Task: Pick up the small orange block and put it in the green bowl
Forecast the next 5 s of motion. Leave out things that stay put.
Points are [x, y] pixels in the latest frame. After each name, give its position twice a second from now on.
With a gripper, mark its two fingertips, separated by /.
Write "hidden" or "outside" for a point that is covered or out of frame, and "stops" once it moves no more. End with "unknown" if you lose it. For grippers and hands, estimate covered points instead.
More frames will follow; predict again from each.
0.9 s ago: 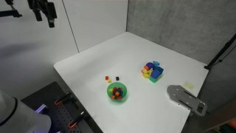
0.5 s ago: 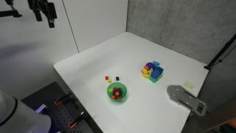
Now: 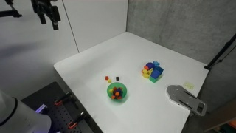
gripper: [56, 30]/[45, 25] [65, 36]/[55, 31] [76, 46]/[66, 41] [84, 54]/[75, 49] [92, 61]/[83, 58] [101, 64]/[91, 62] [107, 67]/[97, 66] [107, 67]/[98, 66] [109, 70]/[100, 69] [110, 73]/[101, 73] [111, 75]/[102, 75]

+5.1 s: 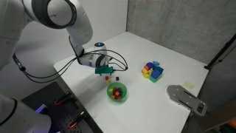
small orange block: [107, 78] [107, 78] [107, 78] [107, 78] [110, 72] [112, 76] [114, 81] [116, 86] stops
gripper: [111, 75]/[102, 75] [112, 77]/[103, 77] [111, 78]/[103, 78] [109, 79]/[107, 79] [112, 73]/[109, 73] [118, 74]/[115, 73] [120, 80]/[116, 79] [120, 81]/[111, 77] [115, 79]/[106, 74] [104, 70]/[96, 65] [97, 53]/[89, 48]

